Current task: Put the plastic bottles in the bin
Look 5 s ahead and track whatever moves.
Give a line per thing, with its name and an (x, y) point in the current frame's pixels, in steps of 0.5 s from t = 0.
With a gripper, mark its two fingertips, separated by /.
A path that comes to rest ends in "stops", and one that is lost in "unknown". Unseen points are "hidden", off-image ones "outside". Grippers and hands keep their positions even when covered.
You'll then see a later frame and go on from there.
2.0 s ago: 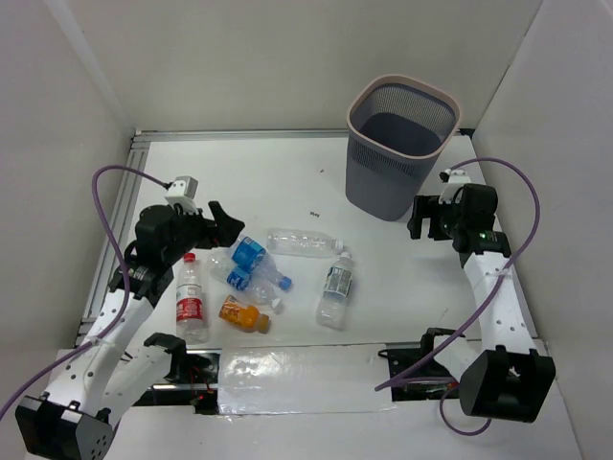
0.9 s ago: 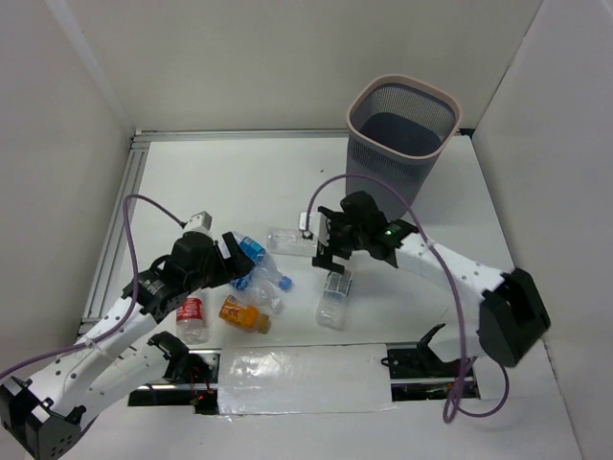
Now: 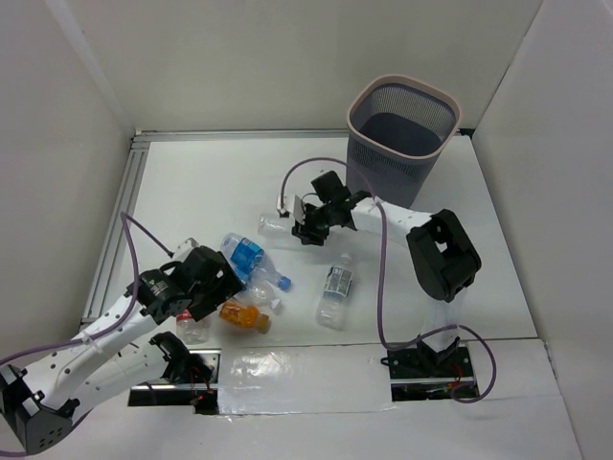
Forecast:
clear unlabelled bottle: (295, 230) (269, 152) hidden hidden hidden hidden hidden hidden hidden hidden hidden
small orange bottle: (244, 315) (244, 316) (243, 320) (245, 318) (282, 253) (350, 129) (387, 97) hidden hidden hidden hidden
bottle with black and white label: (336, 291) (336, 291) (336, 291) (336, 291) (336, 291) (336, 291) (336, 291) (336, 291) (336, 291) (334, 290) (326, 230)
robot's left gripper: (215, 306)/(243, 287) (221, 322)/(248, 301) (230, 331)/(254, 307) (235, 328)/(253, 313) (263, 275)/(284, 271) (343, 112)/(363, 112) (382, 109)/(407, 107) (363, 95)/(391, 95) (217, 222)/(247, 211) (173, 283)/(201, 260) (168, 289)/(196, 266)
robot's right gripper: (302, 242)/(303, 227) (296, 122)/(308, 102) (384, 109)/(414, 93) (381, 149)/(402, 123) (381, 205)/(382, 201) (382, 259)/(391, 234) (383, 273)/(395, 243) (377, 286)/(377, 250) (356, 300)/(335, 274) (340, 295)/(320, 281) (283, 214)/(275, 191)

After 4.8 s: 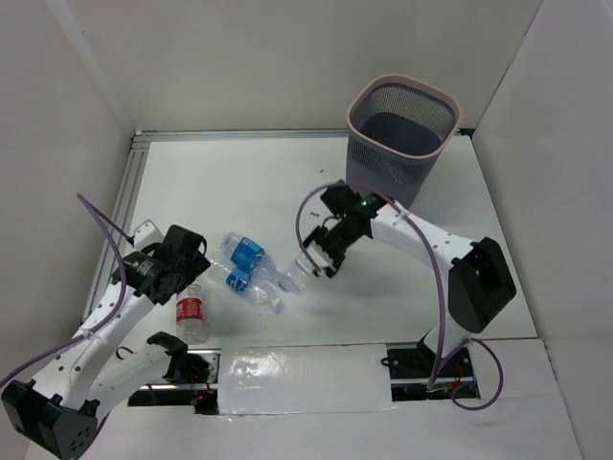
bottle with black and white label: (312, 262) (353, 167) (391, 126) (399, 160) (397, 169) (400, 167) (404, 163) (407, 161) (411, 159) stops
bottle with red label and cap: (191, 300) (191, 300) (191, 300) (193, 301) (217, 240) (290, 160) (389, 100) (391, 101) (387, 122) (387, 142) (386, 143)
grey bin with pink rim: (399, 146) (399, 146) (399, 146) (399, 146) (399, 146) (402, 144) (406, 141) (408, 139) stops
robot's left gripper: (170, 288)/(198, 265) (159, 286)/(187, 265) (165, 279)/(195, 264) (177, 288)/(207, 277) (197, 248)/(214, 243) (310, 118)/(327, 117) (381, 83)/(392, 79) (377, 79)/(383, 71) (367, 97)/(385, 84) (364, 81)/(388, 73) (212, 142)/(242, 137)
robot's right gripper: (317, 269)/(303, 254) (306, 106)/(316, 80) (372, 123)/(397, 99) (400, 126)/(428, 106) (399, 151)/(408, 137) (389, 204)/(390, 202) (378, 251)/(378, 247) (377, 258)/(378, 255) (375, 269)/(379, 248) (370, 273)/(376, 239) (321, 246)/(327, 231)

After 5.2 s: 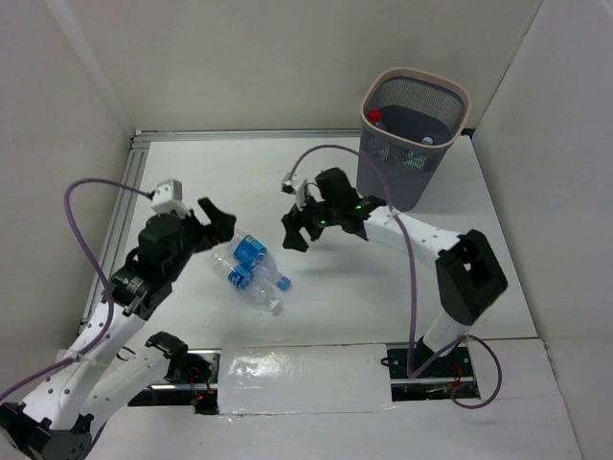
bottle with blue label and blue cap: (256, 258) (256, 251) (257, 245) (337, 128) (406, 79) (420, 130) stops
bottle with blue label and white cap: (246, 282) (243, 284) (240, 287) (238, 289) (238, 290) (238, 290) (237, 290) (236, 289) (236, 282) (270, 125) (382, 66)
robot's left gripper: (202, 224)/(232, 215) (189, 274)/(215, 259) (197, 284)/(222, 266) (208, 290)/(232, 272) (211, 291)/(236, 274) (212, 278)/(235, 262) (188, 261)/(211, 246) (155, 265)/(178, 245) (147, 274)/(169, 253) (169, 265)/(192, 248) (203, 251)/(226, 239)
robot's right gripper: (283, 246)/(295, 226) (252, 259)/(268, 239) (256, 256)/(259, 252) (281, 105)/(286, 99) (388, 63)/(423, 49) (341, 117)/(346, 107) (275, 259)/(269, 227) (242, 308)/(241, 278) (243, 291)/(245, 281) (258, 141)/(267, 126) (382, 66)/(399, 58)

